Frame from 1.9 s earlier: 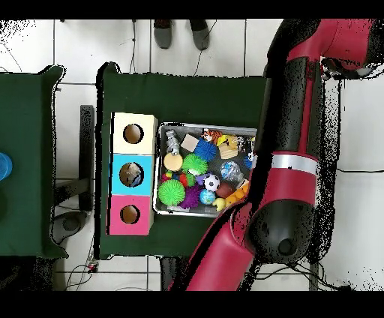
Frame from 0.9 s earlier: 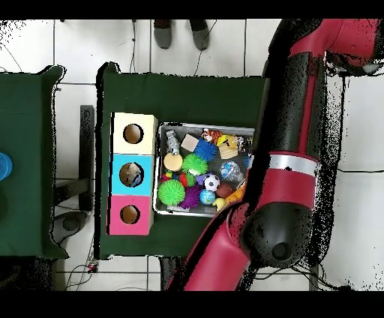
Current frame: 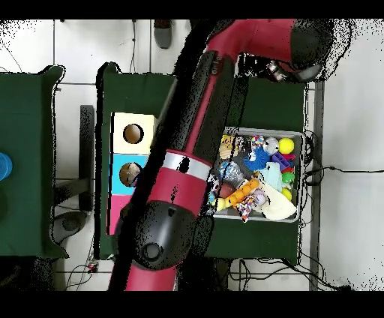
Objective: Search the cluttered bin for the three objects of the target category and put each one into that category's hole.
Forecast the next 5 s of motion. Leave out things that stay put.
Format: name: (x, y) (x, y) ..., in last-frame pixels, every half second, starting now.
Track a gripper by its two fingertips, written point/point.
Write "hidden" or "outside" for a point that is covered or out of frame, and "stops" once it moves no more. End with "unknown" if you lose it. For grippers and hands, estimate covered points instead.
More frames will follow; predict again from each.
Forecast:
robot gripper: (275, 67)/(288, 74) (259, 77)/(272, 85) (267, 87)/(280, 95) (274, 101)/(287, 109) (254, 116)/(268, 124) (236, 131)/(250, 140) (235, 139)/(248, 147) (244, 143)/(257, 151) (250, 146)/(263, 154) (241, 151)/(254, 160) (235, 157)/(248, 165)

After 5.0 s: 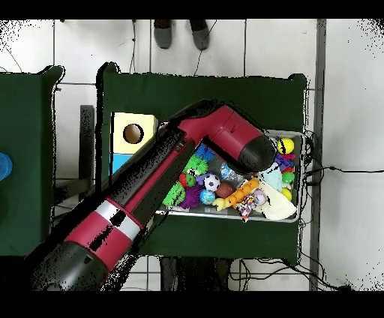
robot gripper: (235, 157)/(248, 165) (253, 160)/(266, 169) (264, 166)/(277, 175) (255, 166)/(268, 175) (251, 166)/(264, 175) (252, 167)/(264, 176) (249, 171)/(261, 181) (246, 174)/(258, 183) stops

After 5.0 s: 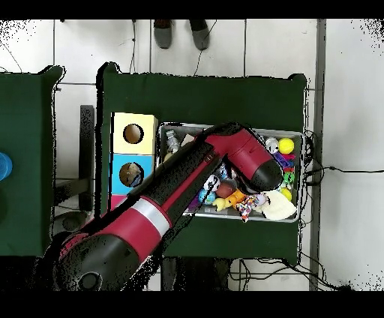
robot gripper: (245, 176)/(257, 185) (239, 176)/(251, 186) (237, 178)/(250, 187) (242, 181)/(255, 190) (246, 183)/(258, 192) (246, 183)/(259, 193) (247, 183)/(259, 193) (248, 184)/(261, 194) (248, 184)/(261, 194) (246, 184)/(259, 193) (243, 184)/(256, 194)

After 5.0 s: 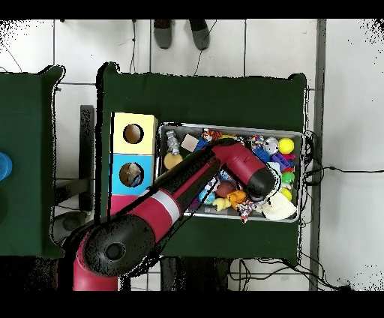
robot gripper: (243, 184)/(256, 194) (241, 184)/(253, 193) (241, 181)/(254, 191) (245, 174)/(258, 183) (246, 168)/(259, 177) (247, 166)/(259, 175) (245, 165)/(257, 175) (243, 163)/(255, 173) (241, 160)/(254, 170) (241, 158)/(253, 168) (242, 156)/(255, 165)

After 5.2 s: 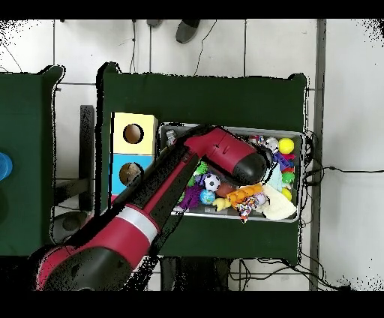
robot gripper: (243, 155)/(256, 164) (237, 151)/(250, 161) (231, 150)/(244, 160) (235, 151)/(247, 161) (243, 154)/(255, 163) (254, 157)/(266, 166) (254, 159)/(267, 169) (245, 161)/(258, 171) (234, 163)/(247, 173) (231, 164)/(244, 173) (230, 164)/(242, 173)

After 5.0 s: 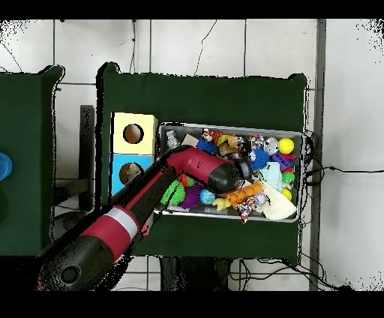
robot gripper: (230, 164)/(242, 173) (225, 164)/(237, 174) (221, 165)/(234, 175) (220, 166)/(232, 176) (225, 168)/(237, 178) (232, 171)/(245, 181) (235, 168)/(248, 177) (235, 160)/(247, 170) stops

